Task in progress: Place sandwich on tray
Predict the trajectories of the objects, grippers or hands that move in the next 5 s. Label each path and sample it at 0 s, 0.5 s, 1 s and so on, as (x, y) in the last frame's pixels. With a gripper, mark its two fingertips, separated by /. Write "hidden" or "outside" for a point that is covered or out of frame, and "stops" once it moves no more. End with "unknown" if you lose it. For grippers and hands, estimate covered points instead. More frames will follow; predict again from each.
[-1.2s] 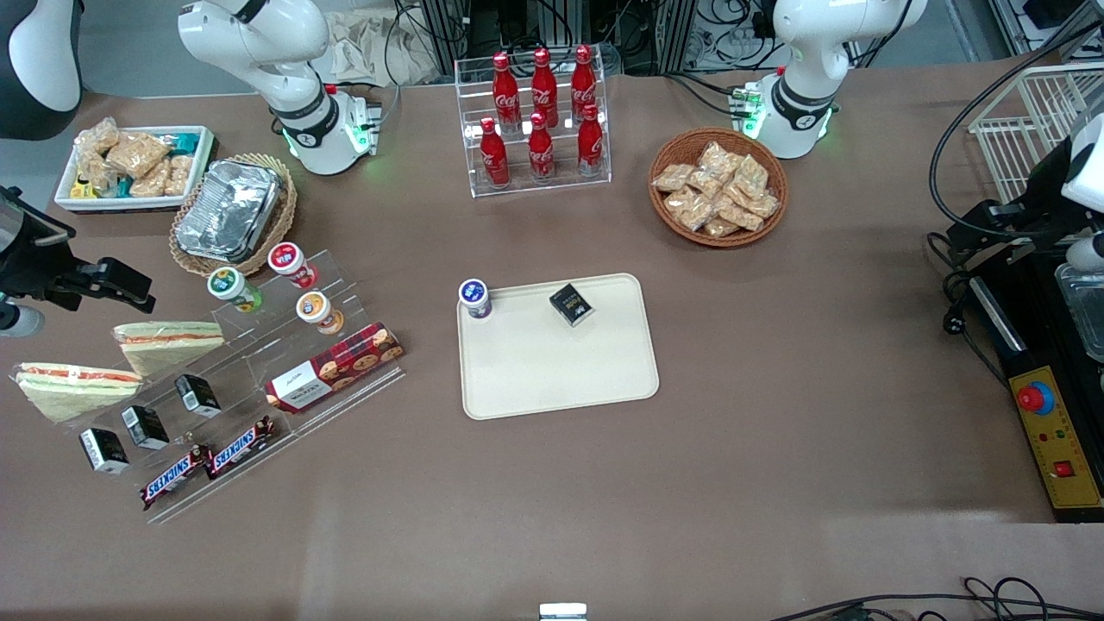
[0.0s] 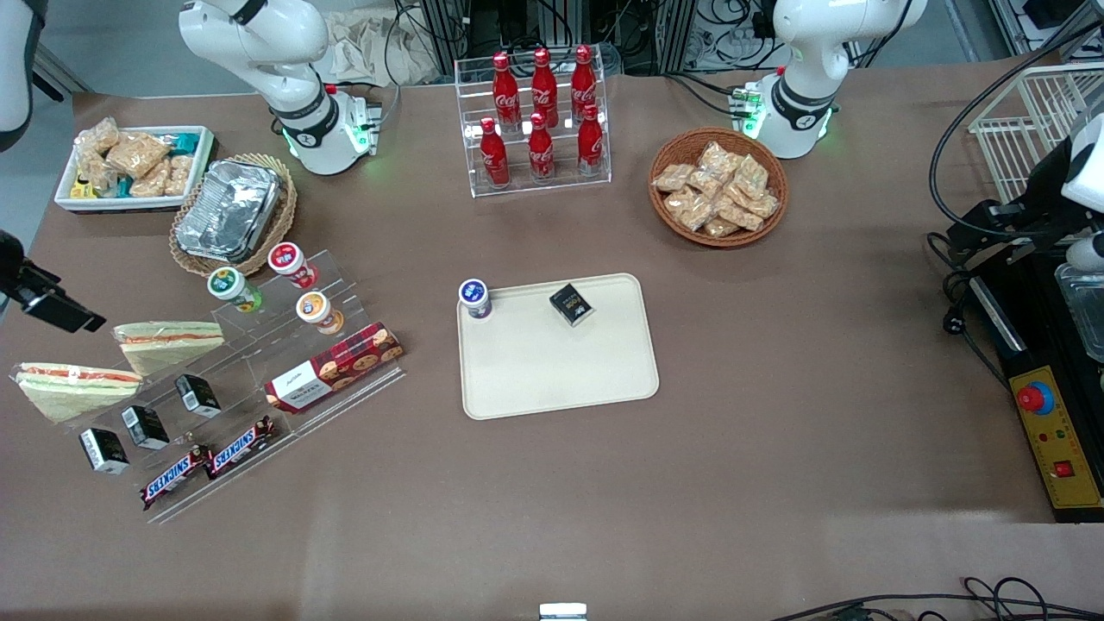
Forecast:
wrapped triangular sandwich: (74, 390) (74, 390) (74, 390) (74, 390) (84, 395) (97, 403) (126, 399) (157, 393) (268, 378) (406, 373) (526, 394)
gripper: (60, 287)/(102, 324) (20, 300)/(29, 355) (36, 330)/(22, 387) (65, 348)/(45, 400) (79, 363)/(60, 411) (81, 394)/(76, 413) (36, 411)/(31, 428) (96, 402)/(99, 414) (263, 367)/(275, 373) (411, 380)/(424, 380) (514, 381)/(526, 377)

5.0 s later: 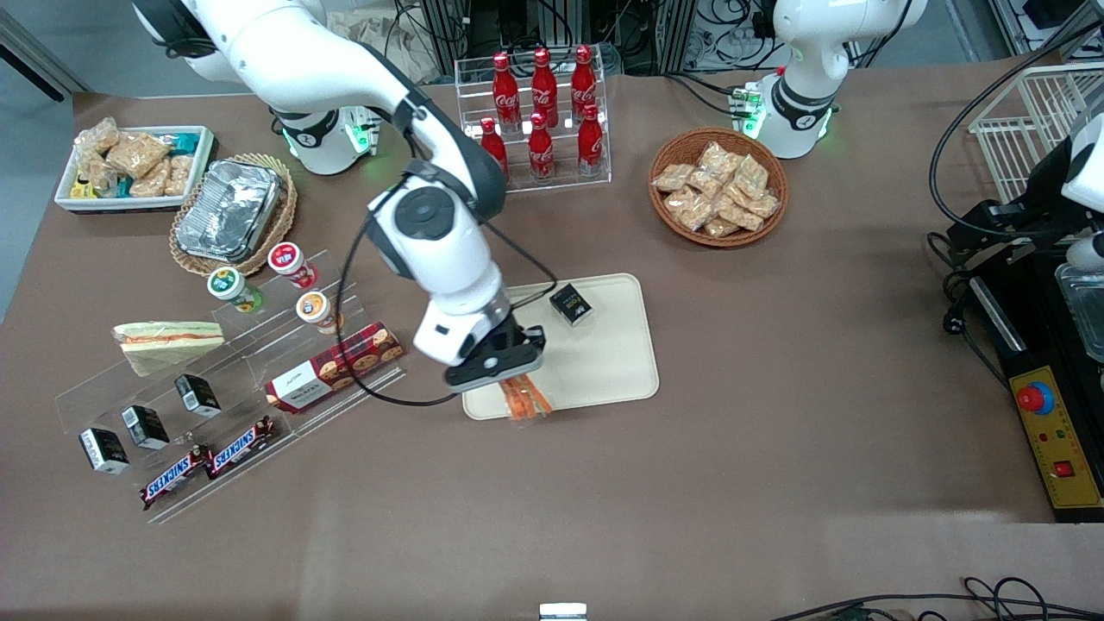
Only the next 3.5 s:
wrapped triangular sandwich: (523, 393) (560, 397) (564, 386) (552, 385) stops
gripper: (510, 381)/(522, 377) (544, 390)/(554, 383) (554, 390)/(561, 381) (550, 384)/(553, 375) (550, 390)/(555, 367) (523, 381)/(541, 337) (404, 372)/(445, 330) (243, 380)/(302, 348)

